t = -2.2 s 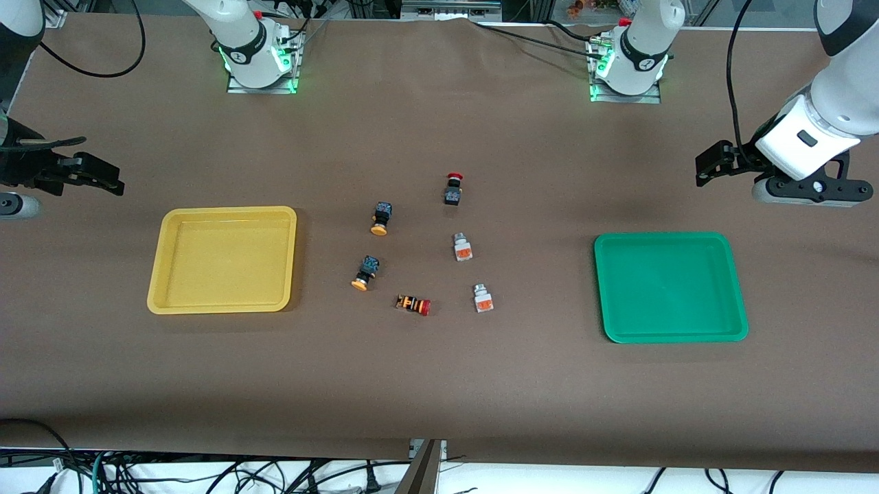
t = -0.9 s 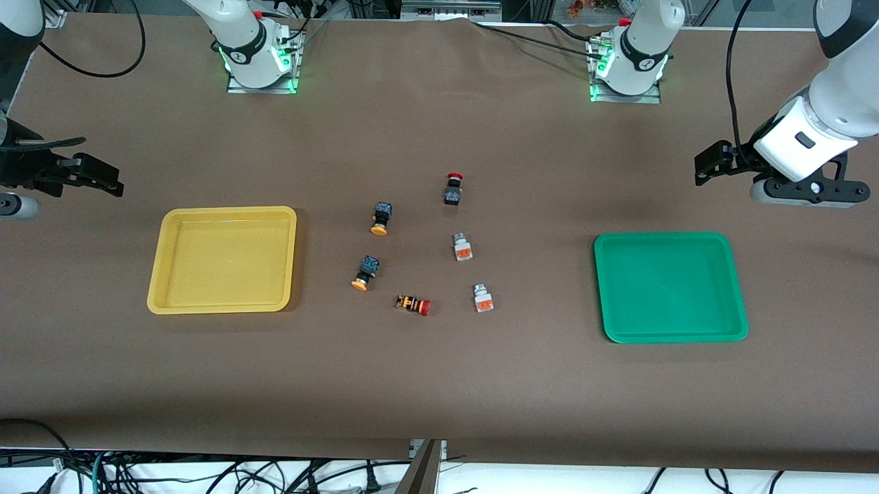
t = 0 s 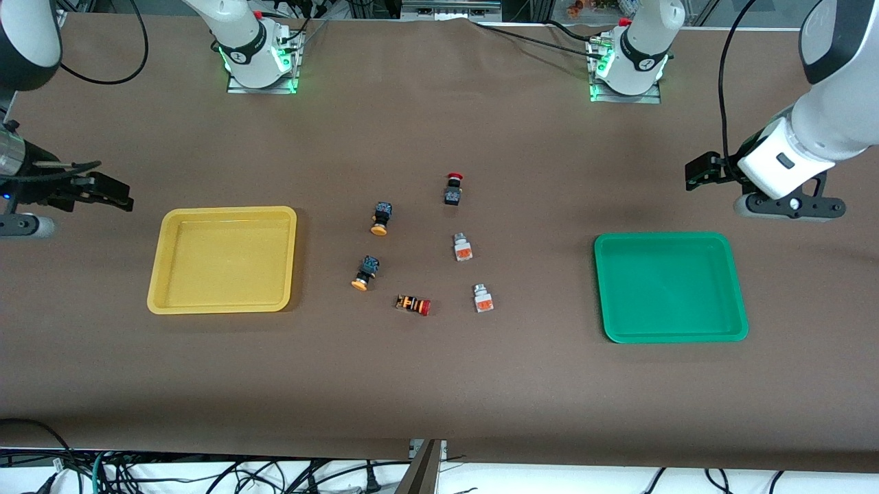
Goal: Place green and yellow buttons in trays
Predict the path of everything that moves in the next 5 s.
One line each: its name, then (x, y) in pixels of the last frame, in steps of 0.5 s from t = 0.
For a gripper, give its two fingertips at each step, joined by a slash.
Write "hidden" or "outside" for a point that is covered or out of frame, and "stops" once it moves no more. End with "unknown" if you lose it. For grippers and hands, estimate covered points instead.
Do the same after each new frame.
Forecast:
yellow-capped black button: (382, 218) (382, 218) (382, 218) (382, 218) (382, 218) (382, 218) (382, 218) (371, 223) (331, 233) (237, 250) (207, 257)
robot's left gripper: (688, 185)/(740, 189) (650, 203)/(698, 208) (594, 247)/(637, 250) (548, 273)/(588, 275) (543, 282)/(582, 283) (543, 281)/(581, 283) (530, 284)/(567, 286) (478, 291)/(513, 288) (467, 302)/(502, 299) (477, 305)/(493, 304) (542, 300)/(559, 301)
robot's right gripper: (75, 208)/(129, 207) (121, 234)/(169, 233) (219, 254)/(263, 256) (299, 247)/(339, 254) (343, 235)/(379, 243) (363, 220)/(397, 228) (367, 216)/(397, 223) (376, 218)/(390, 221) (320, 230)/(336, 231) (224, 253)/(240, 253) (198, 261)/(213, 261)

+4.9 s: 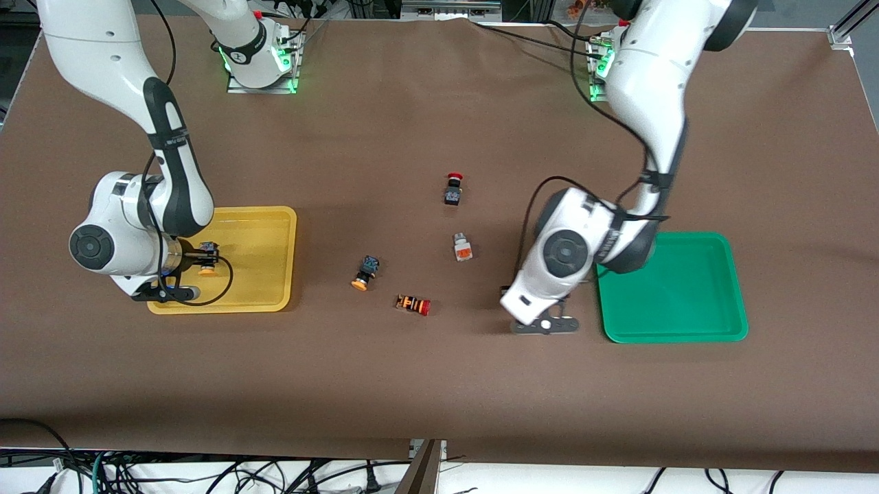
yellow-capped black button: (365, 273) (365, 273) (365, 273) (365, 273) (365, 273) (365, 273) (365, 273) (360, 272) (290, 273) (246, 267) (241, 256)
robot's left gripper: (514, 302)/(531, 301) (615, 304)/(633, 307) (636, 304)/(654, 309) (615, 298)/(653, 308) (587, 286)/(627, 293) (557, 279)/(596, 280) (493, 278)/(530, 273) (461, 267)/(495, 258) (445, 255)/(478, 247) (448, 250)/(468, 245) (474, 247)/(490, 243)
robot's right gripper: (200, 260)/(215, 260) (195, 261)/(213, 261) (195, 275)/(233, 273) (279, 262)/(315, 266) (336, 251)/(371, 262) (349, 254)/(382, 265) (356, 258)/(380, 267) (361, 265)/(376, 270) (291, 262)/(307, 264) (235, 253)/(251, 252) (235, 246)/(250, 245)

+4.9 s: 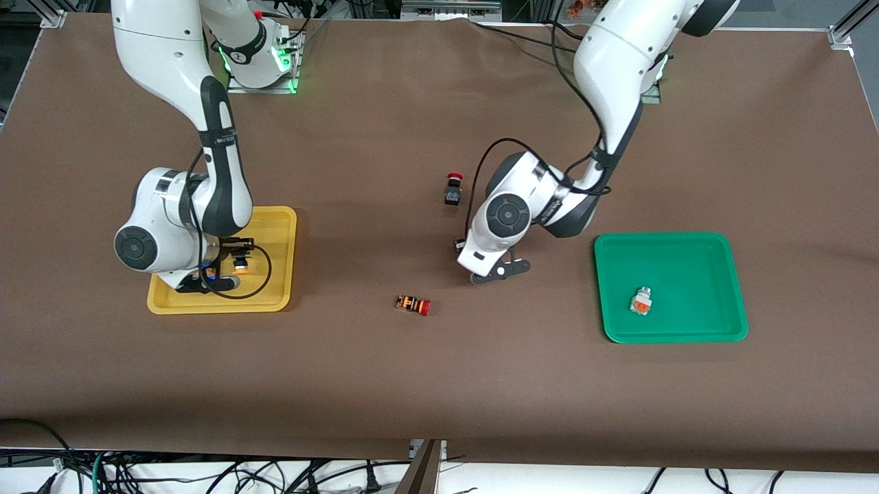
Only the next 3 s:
robot's left gripper: (470, 247)/(485, 243) (553, 256)/(571, 254) (644, 276)/(662, 280) (674, 292)/(690, 298) (672, 293)/(707, 307) (694, 276)/(740, 293) (697, 221)/(752, 234)
robot's right gripper: (233, 246)/(249, 245) (238, 247)/(253, 246) (220, 259)/(257, 256) (207, 265)/(245, 261) (185, 263)/(227, 258) (150, 238)/(196, 234) (111, 195)/(165, 188)

